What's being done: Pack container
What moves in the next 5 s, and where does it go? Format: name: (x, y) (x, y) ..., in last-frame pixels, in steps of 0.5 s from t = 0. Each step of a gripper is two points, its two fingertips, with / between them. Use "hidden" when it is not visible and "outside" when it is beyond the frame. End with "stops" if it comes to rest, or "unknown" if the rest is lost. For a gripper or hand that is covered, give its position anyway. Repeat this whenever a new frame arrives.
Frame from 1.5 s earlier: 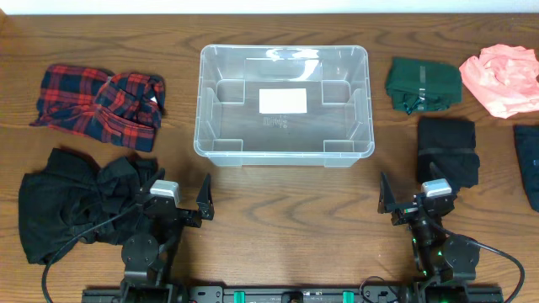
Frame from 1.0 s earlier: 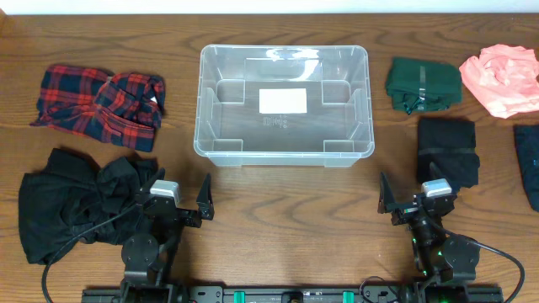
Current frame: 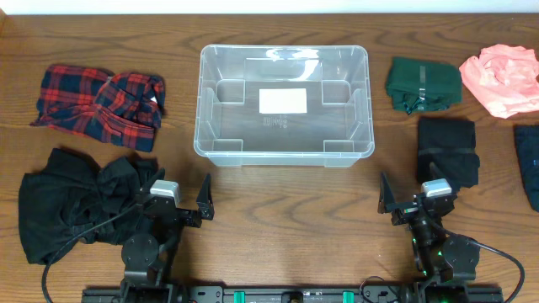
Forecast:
folded green garment: (424, 85) (424, 85) (424, 85) (424, 85) (424, 85) (424, 85) (424, 85) (423, 85) (420, 86) (407, 84) (360, 68)
robot's right gripper: (383, 173)/(429, 164) (388, 169)/(436, 162) (400, 125)/(453, 117) (397, 51)/(446, 46) (440, 71)/(475, 84) (447, 82)/(477, 96) (444, 81)/(472, 92) (431, 80)/(458, 90) (438, 79)/(440, 80) (441, 69)/(443, 70) (461, 15)/(465, 16)

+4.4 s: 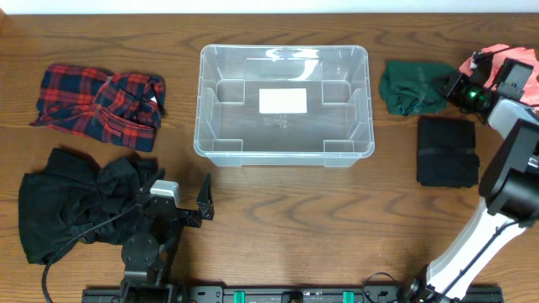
folded green garment: (417, 87) (369, 71) (322, 55) (274, 57) (249, 78) (250, 90) (255, 92) stops
robot's right gripper: (436, 77)/(438, 79) (469, 20)/(472, 21) (370, 18)/(374, 20) (285, 46)/(288, 48) (263, 63)/(266, 65) (251, 60)/(280, 74) (255, 73)/(291, 77) (382, 52)/(421, 68) (493, 74)/(522, 103) (518, 99)/outside (521, 102)/outside

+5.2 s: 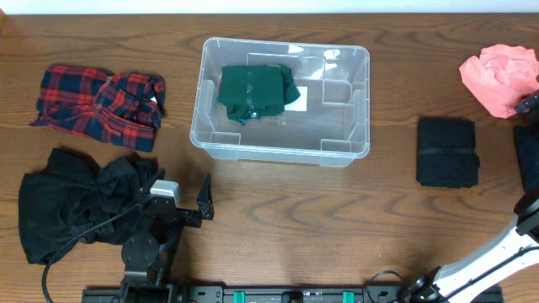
crumpled pink garment: (502, 80) (501, 80) (496, 78) (491, 76) (504, 69) (422, 24) (330, 33) (325, 52) (319, 71) (314, 90) (314, 90)
robot's right gripper: (526, 97)/outside (523, 95)/outside (510, 87)/(524, 102) (502, 94)/(502, 94) (518, 52)/(518, 52) (441, 9)/(442, 9) (347, 23)/(347, 23) (318, 52)/(318, 52) (323, 64)/(333, 66) (333, 63)/(355, 63) (319, 57)/(319, 57)

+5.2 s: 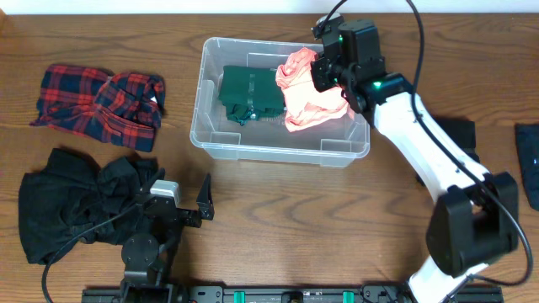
robot's right gripper: (316, 57)/(316, 57) (312, 83)/(312, 83) (312, 89)/(312, 89) (314, 51)/(314, 51) (304, 55)/(304, 55) (302, 79)/(302, 79) (304, 79)/(309, 77) (322, 92)/(362, 83) (451, 101)/(497, 114) (467, 123)/(500, 138) (460, 145)/(490, 160)

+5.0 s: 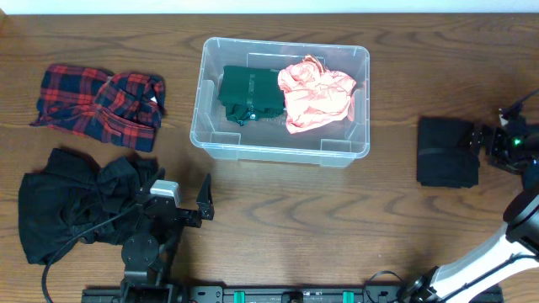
folded black garment: (447, 152) (445, 152) (435, 151) (429, 146) (458, 85) (380, 48) (291, 61) (242, 98) (243, 114) stops
robot's right gripper: (459, 146)/(489, 161) (451, 143)/(473, 155) (442, 147)/(454, 153) (444, 146)/(444, 146) (478, 81)/(478, 81) (391, 43)/(392, 43) (294, 58)/(295, 59) (248, 97)/(248, 97) (235, 98)/(259, 116) (242, 97)/(274, 109) (429, 63)/(455, 95)

